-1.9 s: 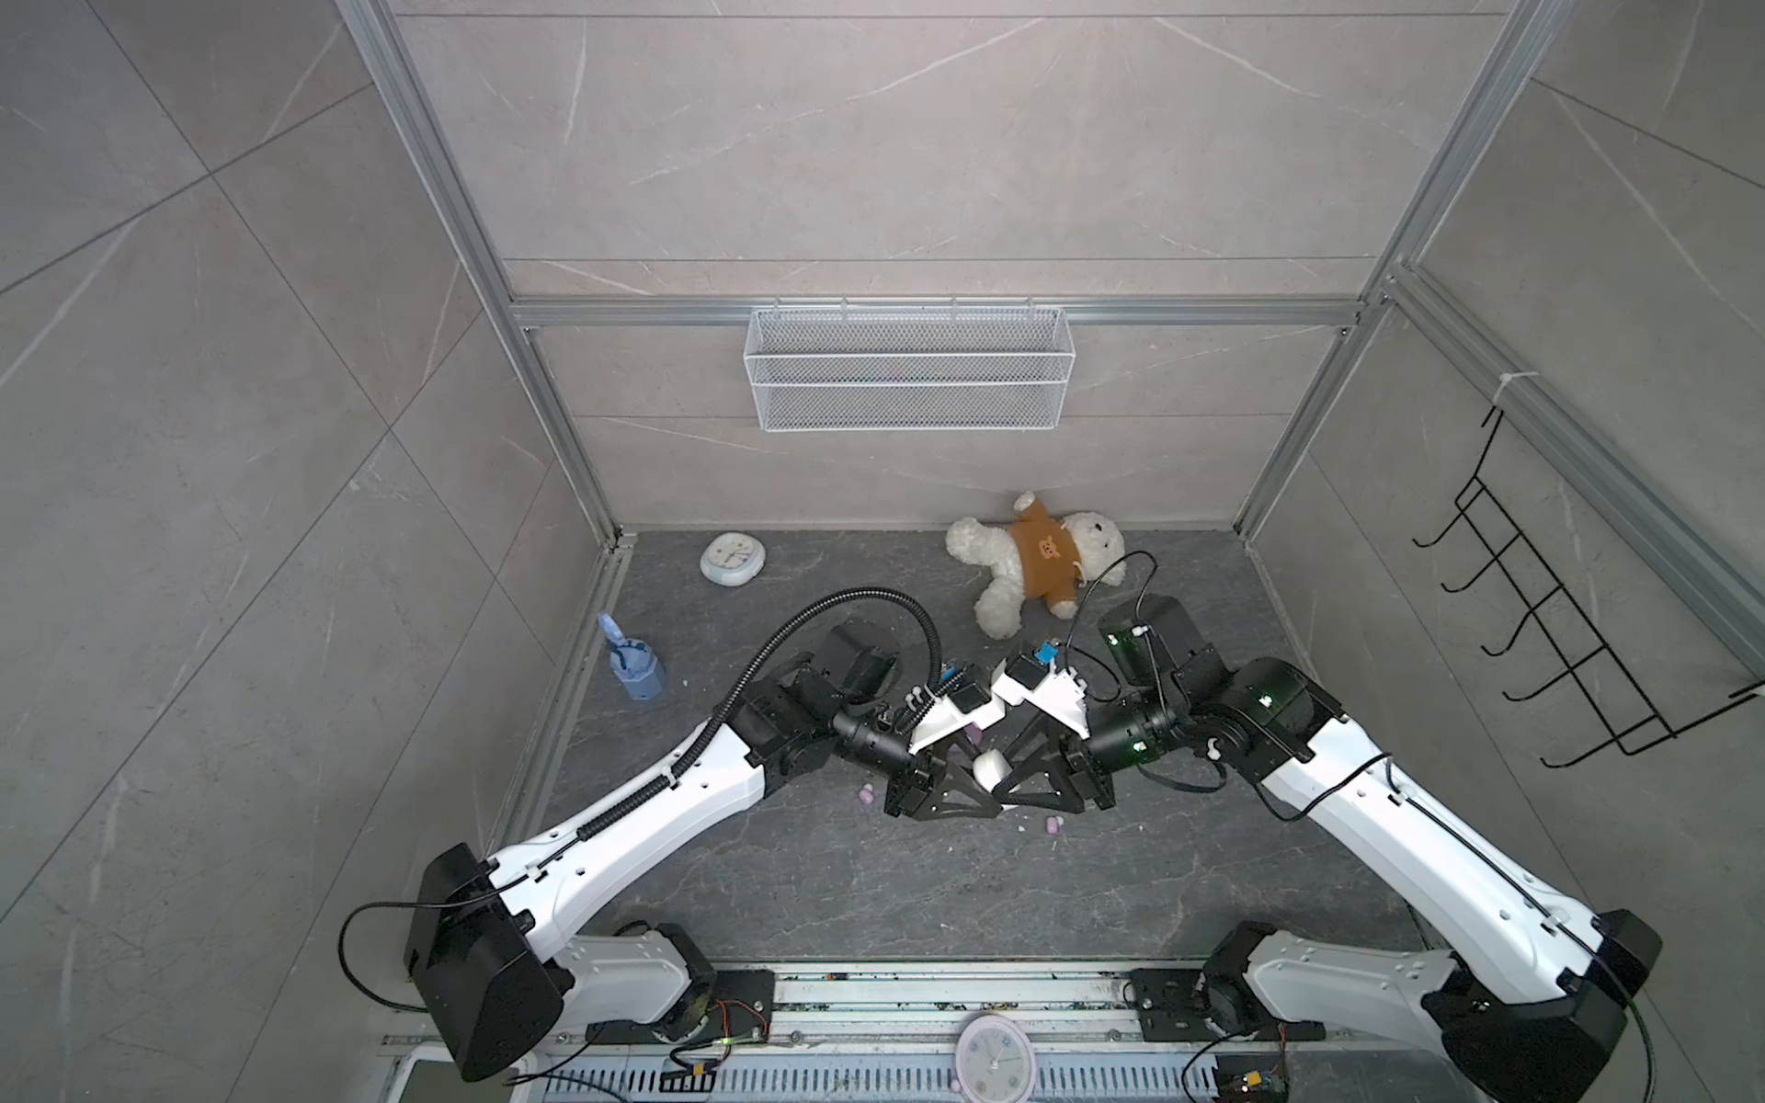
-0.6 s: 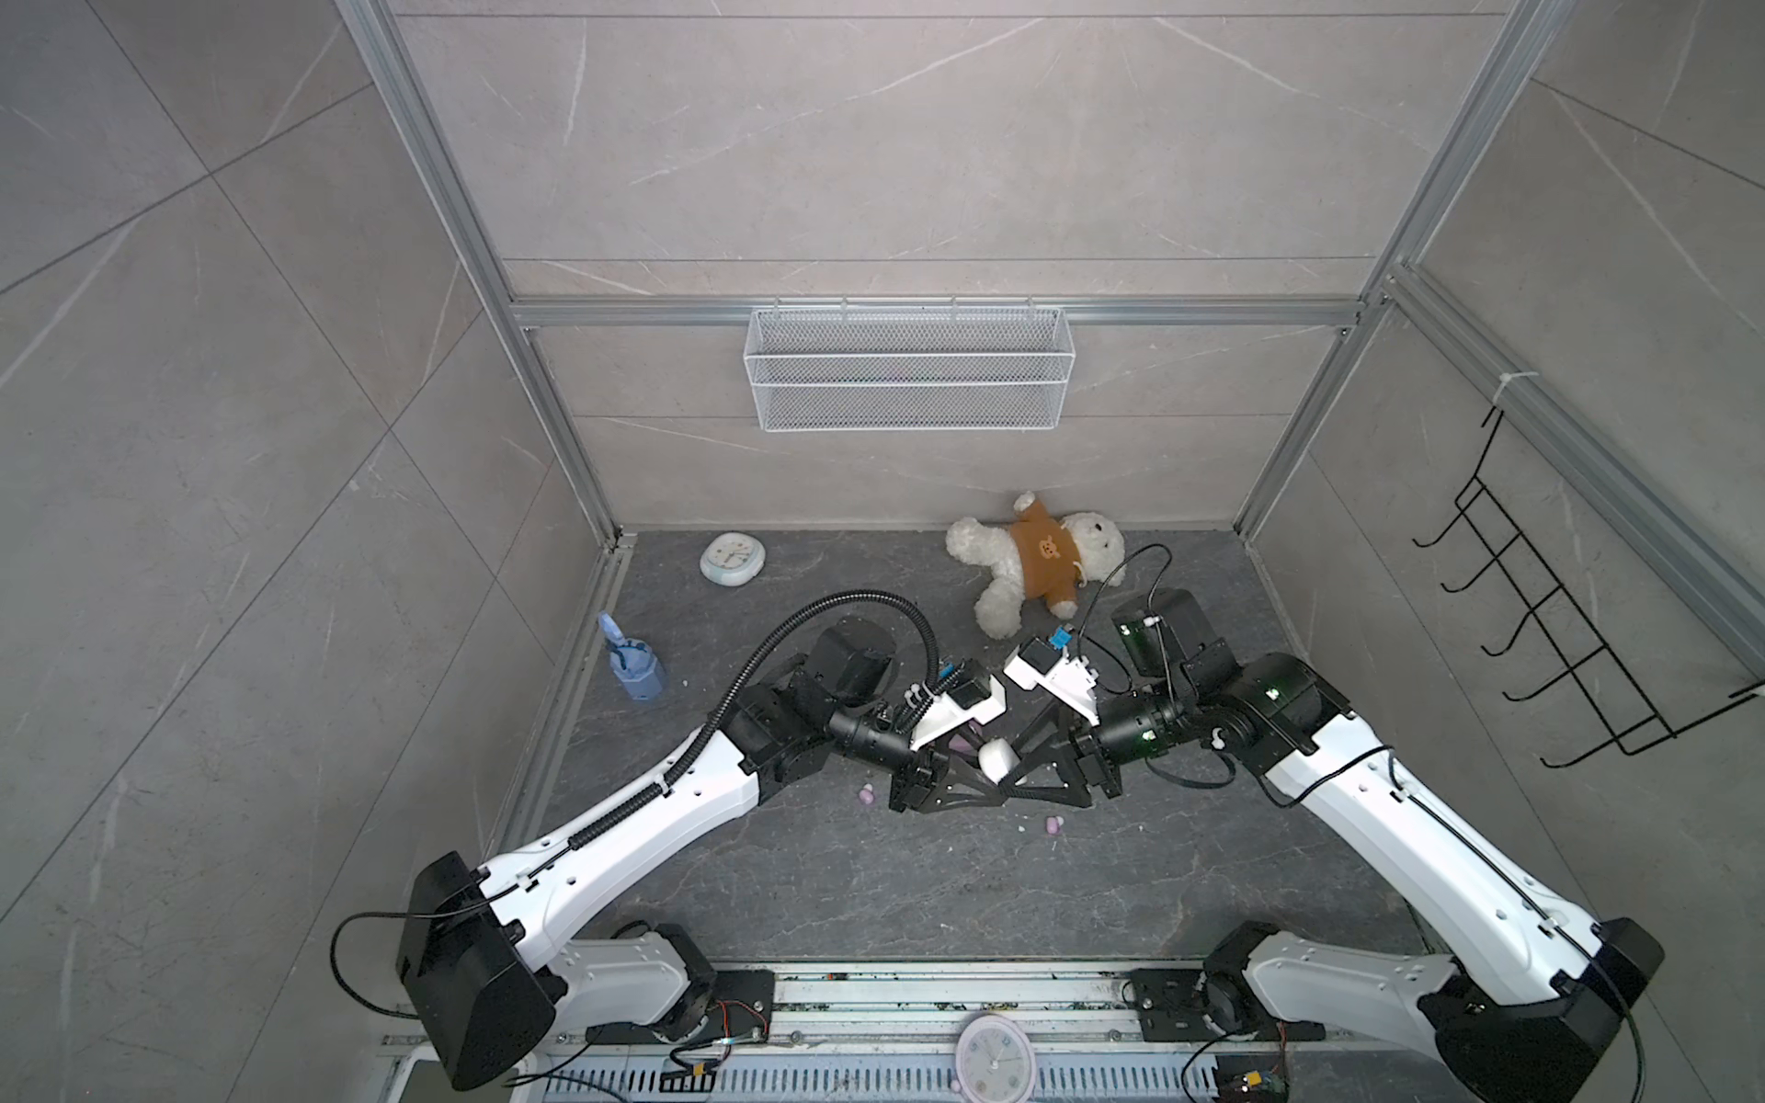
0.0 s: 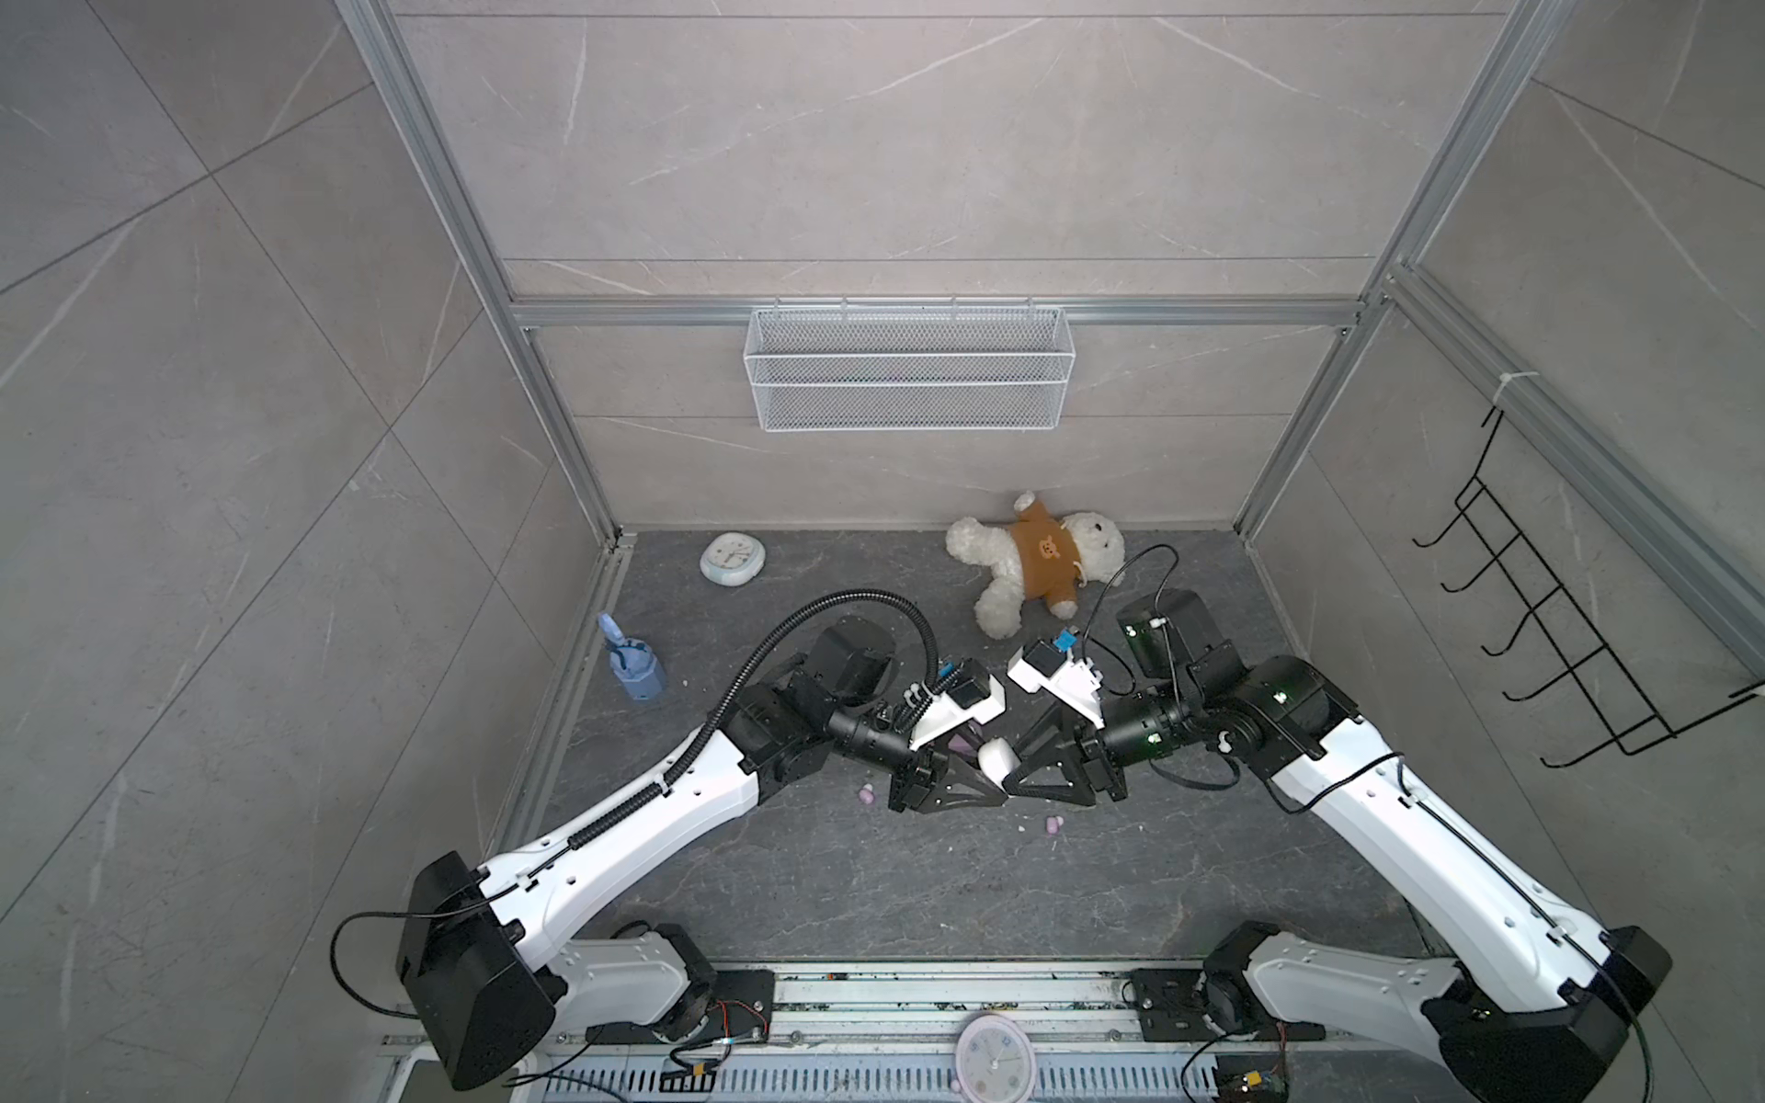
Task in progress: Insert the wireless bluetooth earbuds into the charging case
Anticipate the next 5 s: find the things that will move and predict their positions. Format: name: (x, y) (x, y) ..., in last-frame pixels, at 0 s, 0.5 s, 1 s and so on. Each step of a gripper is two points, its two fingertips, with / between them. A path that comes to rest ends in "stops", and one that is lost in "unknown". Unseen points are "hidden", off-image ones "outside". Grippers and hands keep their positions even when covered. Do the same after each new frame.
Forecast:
robot's left gripper: (1002, 769)/(1003, 801) (1003, 763)/(1003, 816) (1009, 780)/(1008, 821) (1010, 783)/(1009, 815) (1005, 785)/(1005, 816) (1001, 781)/(1002, 821) (997, 776)/(999, 825) (995, 769)/(999, 823) (997, 770)/(999, 821) (995, 773)/(996, 831) (994, 769)/(994, 836)
robot's right gripper: (1005, 786)/(1008, 761) (1006, 788)/(1009, 765) (1003, 789)/(1006, 767) (1004, 790)/(1006, 767) (999, 791)/(1001, 767) (997, 795)/(999, 770) (997, 799)/(998, 774) (1000, 809)/(1001, 782) (1004, 813)/(1005, 786) stops

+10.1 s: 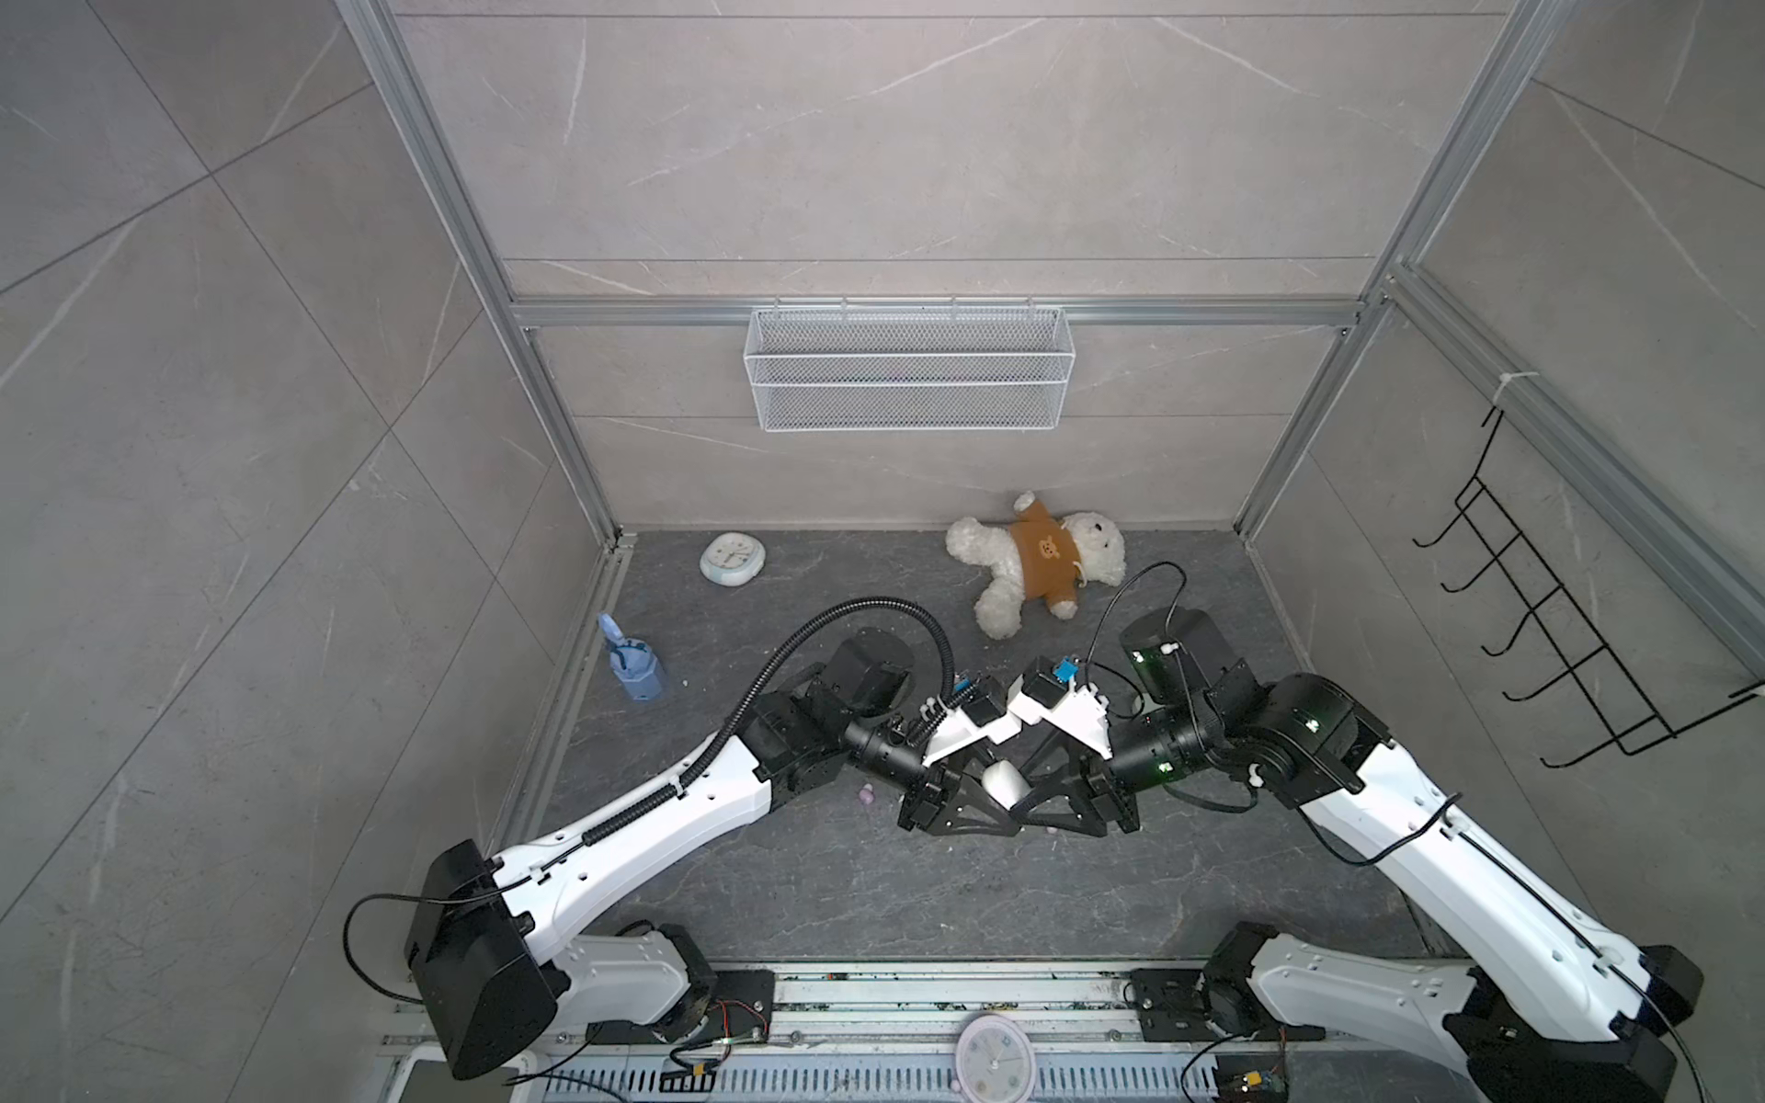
white charging case: (1007, 786) (1009, 786) (1007, 782) (1003, 777) (1005, 773) (979, 763) (958, 727) (950, 710) stops
robot's left gripper: (1018, 798)/(1016, 829) (1020, 796)/(1018, 826) (1022, 793)/(1020, 823) (1016, 786)/(1016, 815) (1014, 789)/(1013, 821) (986, 786)/(988, 816) (967, 738)/(973, 770) (959, 719)/(966, 749) stops
robot's right gripper: (1013, 817)/(1016, 783) (1020, 821)/(1029, 770) (1014, 804)/(1029, 752) (1020, 785)/(1043, 735) (1027, 759)/(1060, 711) (1040, 741)/(1089, 700) (1062, 782)/(1129, 807) (1064, 794)/(1117, 804) (1075, 794)/(1128, 799) (1095, 796)/(1147, 801) (1102, 793)/(1155, 801)

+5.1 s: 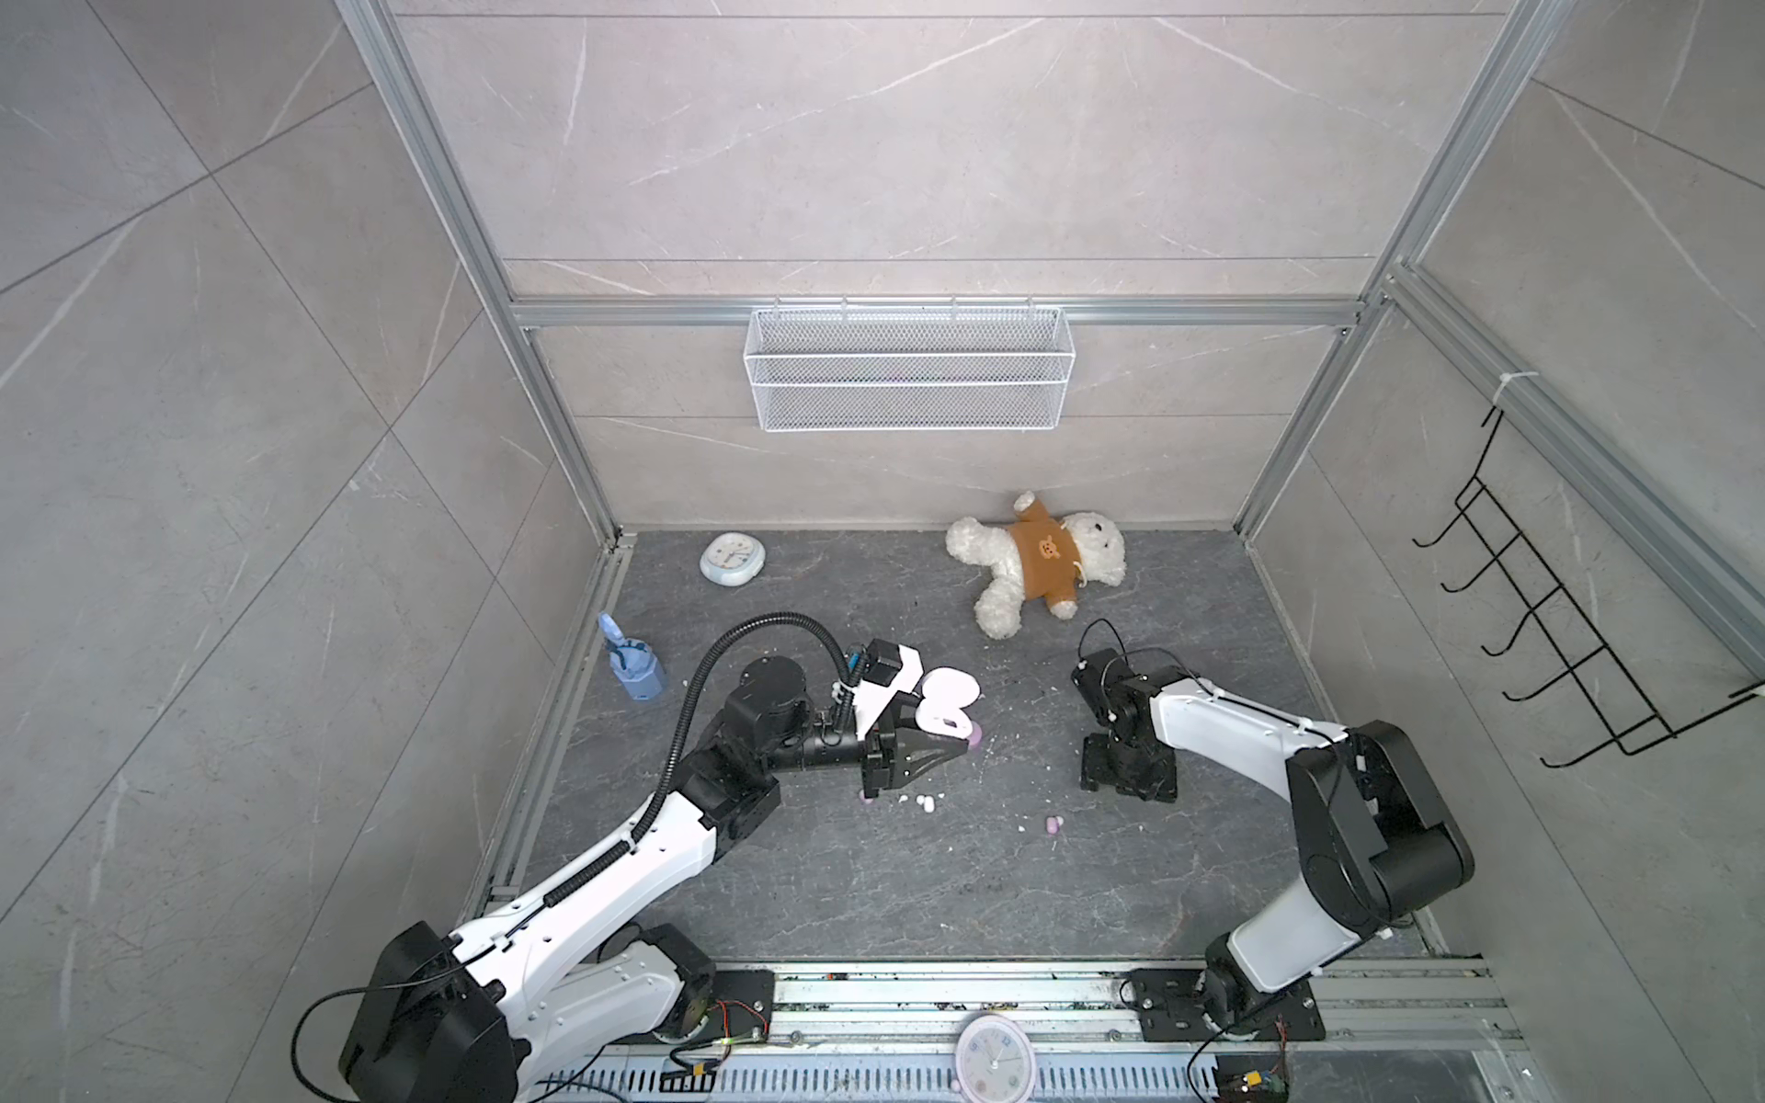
white charging case: (946, 703) (946, 703) (946, 703) (946, 703) (946, 703) (946, 703) (946, 703) (946, 703) (948, 701) (957, 689) (974, 666)
white earbud A: hidden (1087, 780) (1087, 780) (1087, 780) (1087, 780) (1087, 780) (1087, 780) (1084, 785) (1081, 778) (1064, 698) (1035, 659)
robot's left gripper: (957, 716)/(964, 745) (956, 717)/(963, 746) (955, 717)/(962, 747) (954, 718)/(962, 747) (954, 718)/(962, 747) (954, 718)/(962, 748) (954, 718)/(962, 748) (954, 718)/(962, 748) (956, 716)/(963, 745) (970, 703)/(976, 731) (991, 678)/(995, 706)
robot's right gripper: (1098, 787)/(1150, 794) (1088, 756)/(1130, 771) (1080, 767)/(1104, 781) (1082, 771)/(1098, 781) (1081, 771)/(1097, 781) (1081, 773)/(1096, 782) (1079, 774)/(1094, 782) (1080, 777)/(1089, 782) (1076, 775)/(1084, 780) (1062, 676)/(1069, 681) (1024, 647)/(1028, 649)

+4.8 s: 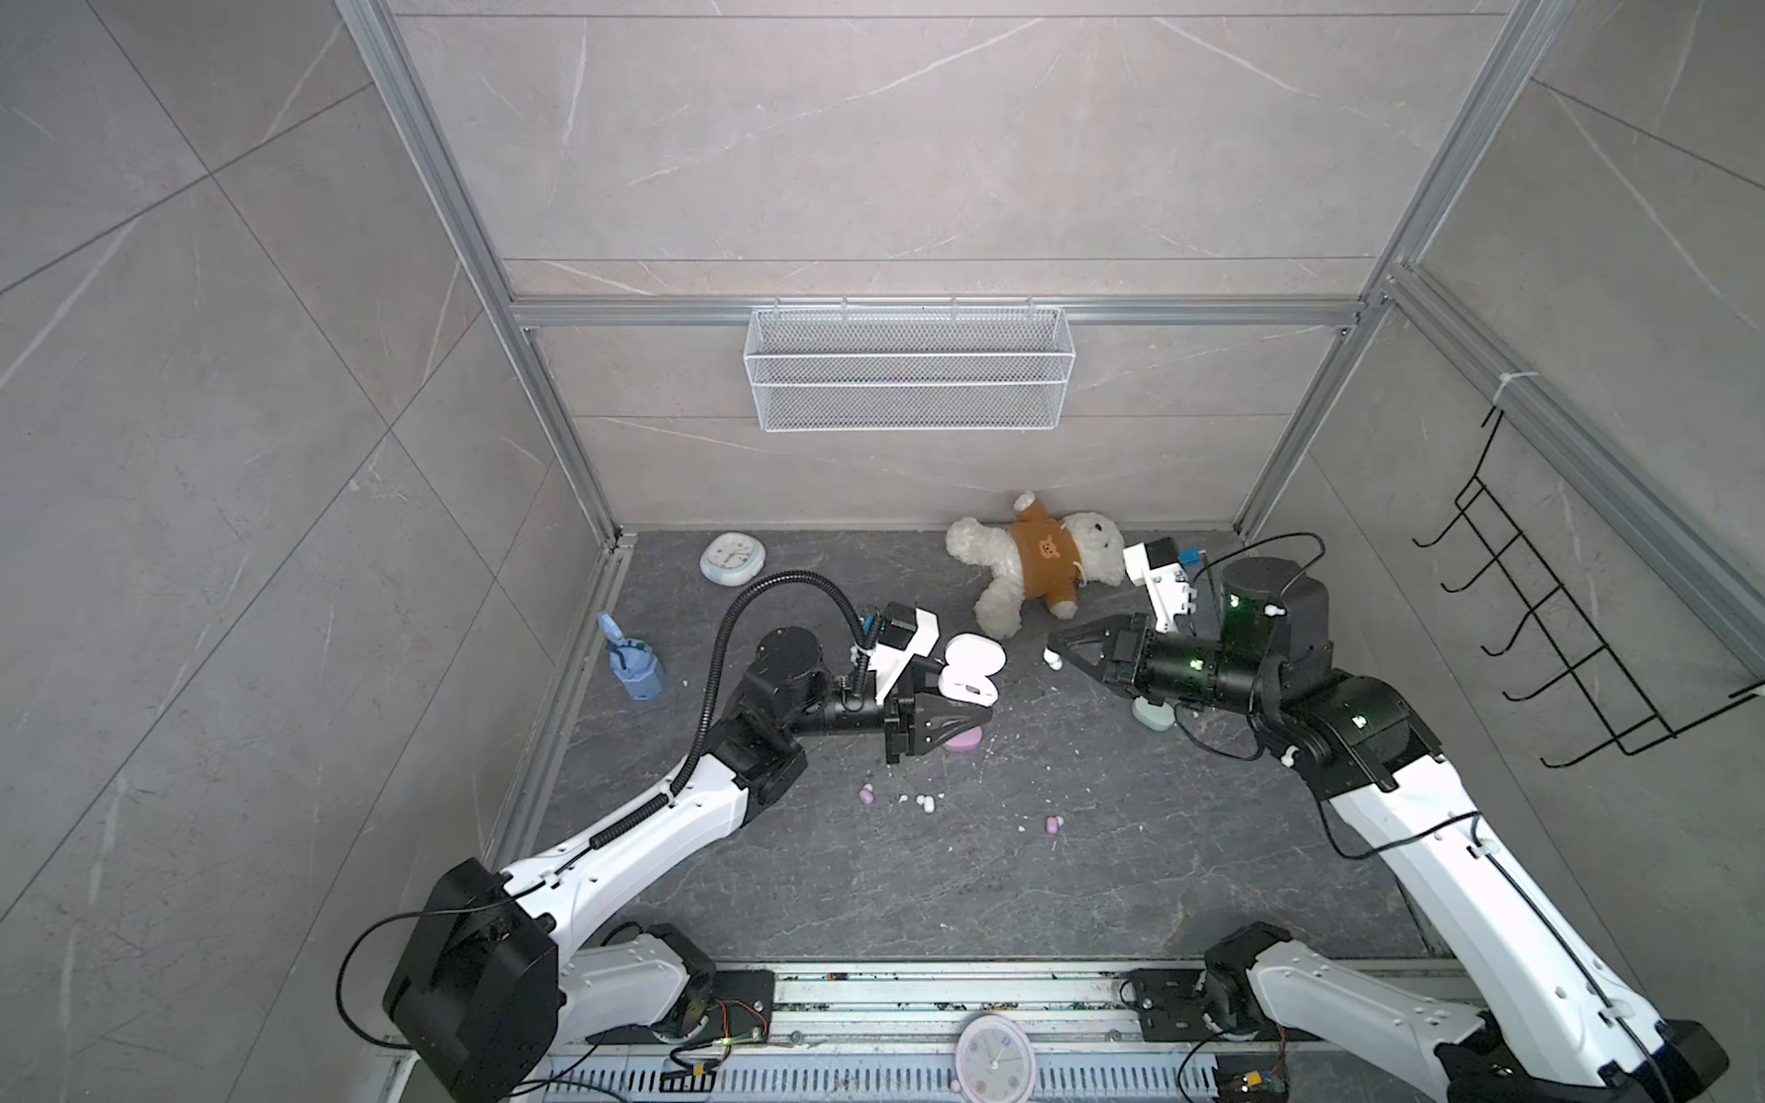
white charging case: (971, 670) (982, 659) (985, 658) (985, 659) (982, 652) (936, 667) (892, 702) (863, 728) stops
white earbud A: (1051, 659) (1005, 659) (991, 661) (990, 668) (985, 672) (946, 687) (905, 722) (876, 748) stops
robot's left gripper: (983, 685)/(988, 714) (1000, 669)/(1002, 698) (1003, 675)/(1004, 706) (1003, 675)/(1003, 706) (1002, 669)/(1003, 700) (952, 681)/(957, 708) (911, 715)/(918, 747) (879, 739)/(889, 773) stops
robot's right gripper: (1049, 641)/(1054, 644) (996, 658)/(1000, 658) (995, 654)/(1000, 655) (991, 659)/(999, 660) (980, 654)/(1007, 653) (1021, 691)/(1059, 690) (975, 802)/(1035, 792) (920, 813)/(973, 792) (927, 816)/(978, 792) (944, 803)/(997, 781) (943, 793)/(988, 793)

